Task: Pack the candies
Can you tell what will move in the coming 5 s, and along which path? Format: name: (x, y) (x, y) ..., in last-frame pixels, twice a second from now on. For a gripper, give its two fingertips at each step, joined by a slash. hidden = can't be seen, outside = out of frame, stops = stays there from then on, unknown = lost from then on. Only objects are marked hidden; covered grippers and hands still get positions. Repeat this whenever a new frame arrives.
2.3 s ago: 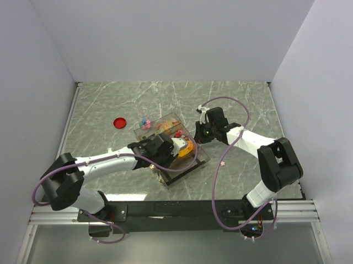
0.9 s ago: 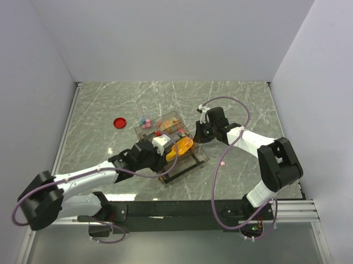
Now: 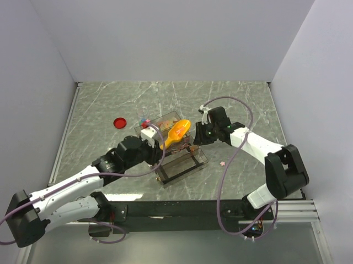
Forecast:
yellow plastic scoop: (174, 135) (159, 129) (144, 122) (131, 117) (131, 115) (133, 114) (134, 113) (135, 112) (137, 112) (139, 117) (142, 121)
robot's left gripper: (161, 149)/(164, 151) (134, 133)/(138, 134) (121, 128)/(125, 130) (119, 125)/(122, 128) (117, 123)/(120, 126) (119, 120)/(121, 123) (120, 119)/(122, 123) (121, 117)/(123, 121) (121, 114)/(123, 118) (119, 112)/(123, 115) (131, 139)/(135, 141)
robot's right gripper: (194, 143)/(198, 142) (194, 141)/(207, 137) (193, 143)/(206, 139) (190, 145)/(203, 140) (190, 145)/(203, 140) (190, 145)/(203, 140) (190, 145)/(203, 140) (190, 145)/(203, 140) (190, 146)/(203, 140) (178, 152)/(185, 147) (168, 161)/(173, 157)

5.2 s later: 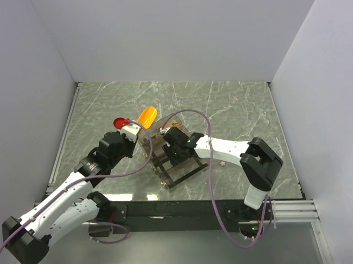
yellow plastic scoop: (143, 123) (154, 132) (168, 145) (168, 153) (170, 155) (175, 150) (175, 148) (175, 147) (174, 146) (176, 149) (175, 152)
clear compartmented candy box: (173, 151) (181, 160) (181, 160) (181, 160) (181, 160) (181, 159) (181, 158) (179, 156) (177, 154) (177, 155) (179, 157)
robot's left gripper: (132, 139)/(136, 141) (141, 145)/(144, 147) (153, 154)/(156, 157) (155, 159)/(157, 162) (159, 159)/(162, 161) (165, 154)/(168, 156) (163, 153)/(165, 156) (157, 148)/(158, 152) (151, 145)/(152, 149) (156, 147)/(157, 151) (162, 151)/(163, 155)
robot's right gripper: (172, 164)/(178, 161) (186, 169)/(192, 165) (196, 139)/(202, 137) (193, 140)/(195, 139) (194, 138)/(194, 138) (193, 138)/(193, 138) stops

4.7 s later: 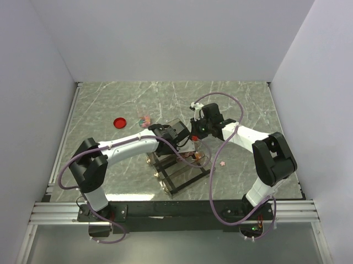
yellow plastic scoop: (176, 150) (174, 153) (177, 151) (177, 150) (177, 150) (177, 150) (177, 149) (176, 149) (176, 147) (171, 139) (151, 120)
robot's left gripper: (160, 147)/(160, 151) (162, 157)/(163, 160) (164, 159)/(166, 162) (163, 159)/(166, 162) (165, 160)/(168, 162) (166, 159)/(169, 162) (165, 158)/(167, 161) (164, 160)/(166, 162) (164, 158)/(167, 161) (159, 154)/(162, 156) (134, 131)/(138, 133)
robot's right gripper: (190, 136)/(190, 136) (191, 136)/(191, 136) (191, 136)/(191, 136) (191, 137)/(191, 137) (191, 136)/(191, 136) (192, 136)/(192, 136) (191, 136)/(191, 136) (190, 138)/(193, 137) (188, 137)/(196, 134) (193, 126)/(205, 122) (197, 139)/(212, 135)

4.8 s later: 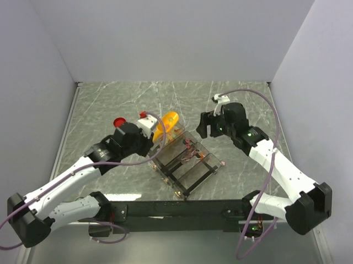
yellow plastic scoop: (163, 128) (138, 111) (135, 112) (135, 112) (137, 111) (139, 109) (141, 108) (141, 108) (148, 115) (159, 127) (169, 139)
robot's left gripper: (149, 142)/(153, 144) (125, 125)/(129, 128) (120, 124)/(123, 126) (119, 121)/(123, 124) (120, 120)/(123, 123) (123, 119)/(125, 122) (122, 117)/(124, 121) (122, 115)/(123, 119) (126, 117)/(129, 120) (145, 147)/(147, 149) (155, 152)/(157, 154)
robot's right gripper: (197, 129)/(211, 125) (196, 142)/(210, 138) (192, 144)/(207, 138) (192, 144)/(208, 138) (193, 146)/(208, 139) (192, 146)/(208, 139) (193, 146)/(208, 139) (193, 146)/(208, 139) (190, 143)/(204, 137) (181, 125)/(194, 119) (178, 133)/(188, 129)

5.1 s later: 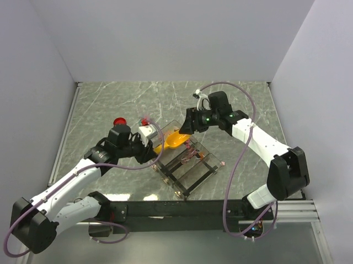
yellow plastic scoop: (172, 142) (173, 143) (173, 145) (173, 144) (173, 144) (172, 144) (171, 144) (168, 141) (157, 135) (146, 137) (144, 141)
robot's left gripper: (155, 152)/(157, 155) (156, 154)/(158, 157) (154, 146)/(161, 160) (155, 149)/(159, 158) (156, 150)/(159, 156) (157, 151)/(159, 155) (156, 151)/(158, 154) (156, 150)/(158, 153) (145, 141)/(148, 144) (135, 141)/(139, 145) (133, 144)/(136, 147)
robot's right gripper: (179, 132)/(188, 130) (183, 136)/(184, 136) (182, 139)/(183, 139) (181, 138)/(182, 139) (181, 138)/(182, 138) (181, 139)/(182, 139) (181, 140)/(181, 140) (181, 139)/(185, 140) (185, 119)/(192, 117) (179, 128)/(184, 127) (186, 130)/(186, 130)

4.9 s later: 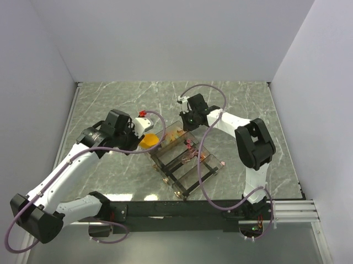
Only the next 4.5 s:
yellow plastic scoop: (143, 141) (147, 140) (145, 143) (147, 145) (150, 146) (152, 147) (163, 144) (166, 145) (168, 145) (169, 144)
robot's left gripper: (133, 144)/(136, 148) (137, 139)/(139, 143) (136, 142)/(138, 146) (140, 143)/(141, 147) (143, 143)/(145, 147) (141, 150)/(143, 153) (152, 148)/(155, 152) (156, 149)/(159, 152) (157, 151)/(160, 154) (160, 147)/(163, 150)

